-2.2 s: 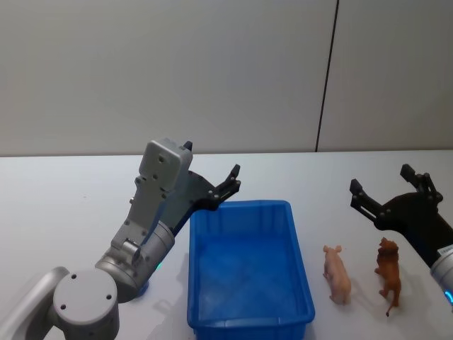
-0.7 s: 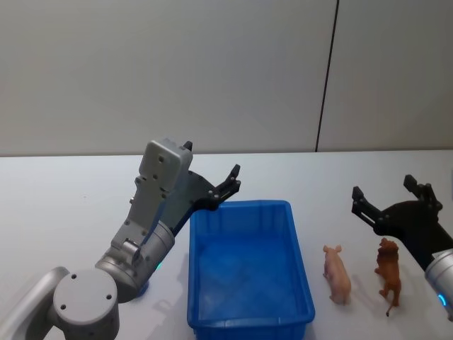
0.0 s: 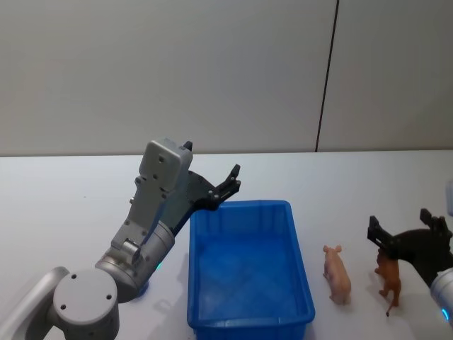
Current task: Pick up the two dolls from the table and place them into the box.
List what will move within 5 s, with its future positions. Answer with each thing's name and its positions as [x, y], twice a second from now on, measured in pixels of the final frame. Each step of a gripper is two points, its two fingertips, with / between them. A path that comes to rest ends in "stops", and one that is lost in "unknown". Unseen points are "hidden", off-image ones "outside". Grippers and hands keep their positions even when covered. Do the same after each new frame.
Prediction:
brown toy lion: [389, 272] [389, 272] [389, 272] [387, 264] [384, 255] [356, 244] [320, 232] [285, 221] [268, 255] [260, 282] [260, 282]
robot's right gripper: [372, 222]/[420, 215] [369, 252]/[415, 244] [365, 275]/[408, 268] [370, 283]/[395, 279] [379, 273]/[392, 271] [374, 245]/[388, 242] [341, 231]/[354, 225] [291, 236]/[302, 228] [233, 251]/[253, 233] [231, 255]/[265, 226] [268, 246]/[306, 222]

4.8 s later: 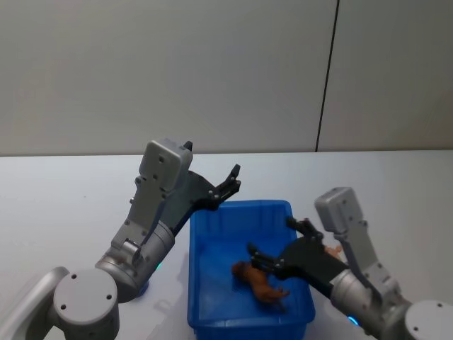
brown toy lion: [260, 282] [260, 282] [260, 282] [260, 282] [260, 282] [260, 282] [260, 282] [260, 282] [259, 282] [254, 284] [251, 285]
pink toy pig: [337, 275] [337, 275] [337, 275] [337, 275] [337, 275] [334, 271] [337, 260] [329, 234] [298, 227] [267, 255] [270, 262]
robot's right gripper: [253, 248]/[289, 223] [296, 247]/[338, 227] [323, 262]/[367, 245] [326, 276]/[369, 262] [314, 280]/[353, 266] [316, 280]/[339, 272] [324, 273]/[340, 268] [319, 244]/[335, 237] [287, 233]/[302, 224] [245, 249]/[267, 233] [243, 249]/[279, 224]

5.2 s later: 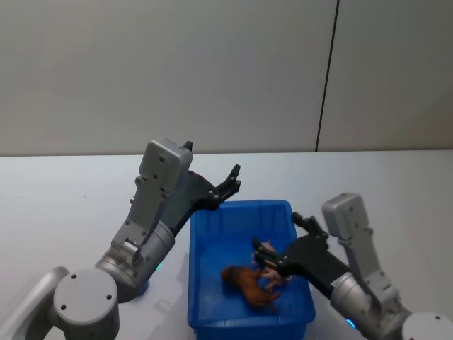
small round blue toy: [134, 279] [134, 279] [134, 279] [134, 279] [134, 279] [134, 279] [134, 279] [134, 279] [131, 278] [131, 271] [148, 241]
robot's left gripper: [190, 143]/[235, 166] [190, 143]/[235, 166] [183, 147]/[228, 169] [154, 166]/[201, 183] [132, 191]/[178, 205] [119, 218]/[163, 230] [113, 240]/[156, 250] [113, 254]/[151, 262] [120, 261]/[139, 266] [124, 259]/[135, 261] [143, 228]/[151, 231]
robot's right gripper: [255, 242]/[293, 218] [295, 233]/[337, 214] [313, 232]/[357, 215] [318, 231]/[363, 215] stops

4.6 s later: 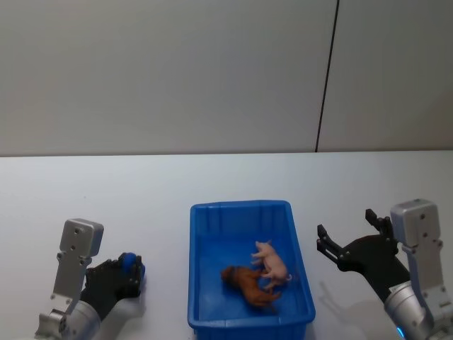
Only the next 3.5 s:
small round blue toy: [131, 269] [152, 234] [187, 210] [227, 261] [243, 302] [243, 315] stops
robot's left gripper: [126, 256]/[136, 258] [149, 221]/[156, 224] [186, 197]/[190, 199] [225, 194]/[235, 202] [241, 192]/[267, 216] [244, 192]/[276, 224] stops

